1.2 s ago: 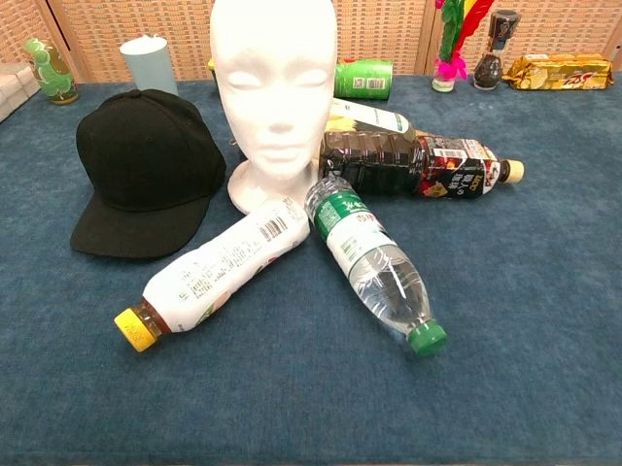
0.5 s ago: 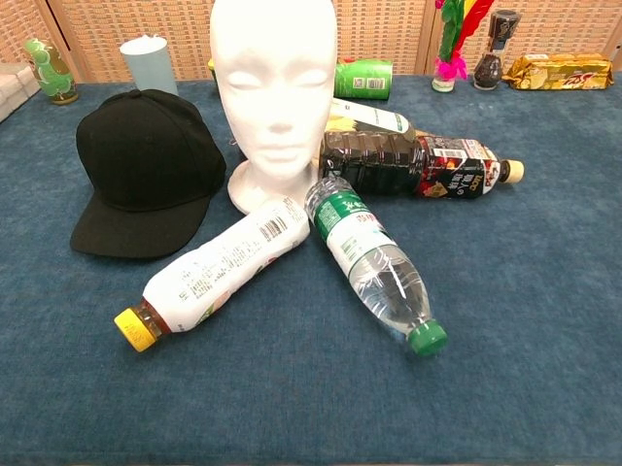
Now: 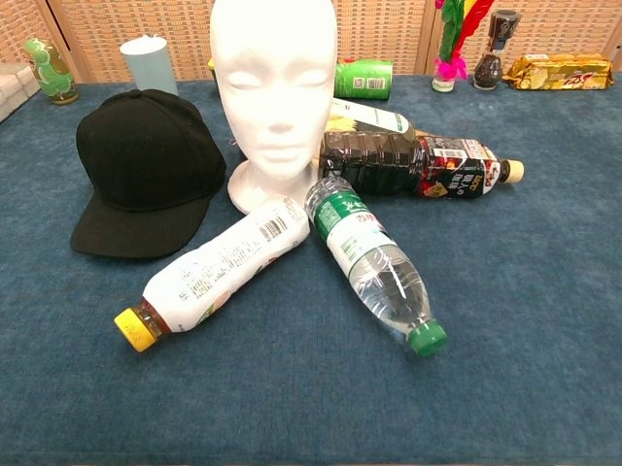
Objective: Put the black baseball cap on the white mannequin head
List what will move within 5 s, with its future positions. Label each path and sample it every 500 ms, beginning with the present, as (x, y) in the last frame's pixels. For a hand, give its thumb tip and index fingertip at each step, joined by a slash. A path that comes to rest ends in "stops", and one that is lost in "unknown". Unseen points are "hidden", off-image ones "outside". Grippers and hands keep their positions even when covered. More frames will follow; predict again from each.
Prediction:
black baseball cap: (148, 173) (148, 173) (148, 173) (148, 173) (148, 173) (151, 165) (161, 139) (174, 108) (155, 79) (129, 34) hidden
five-fingered robot hand: outside outside outside (53, 248)/(37, 216) (99, 261)/(85, 231) (114, 250)/(102, 223) (131, 214)/(116, 195) (141, 151)/(131, 132) (128, 96)/(119, 71) outside outside

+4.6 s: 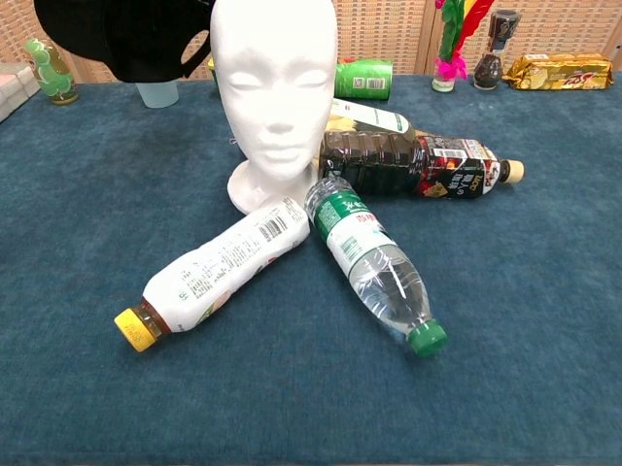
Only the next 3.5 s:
black baseball cap: (126, 22) hidden hidden (285, 6) (268, 21) stops
five-fingered robot hand: outside outside outside outside (196, 65)/(159, 0) (125, 114)/(88, 11) outside outside

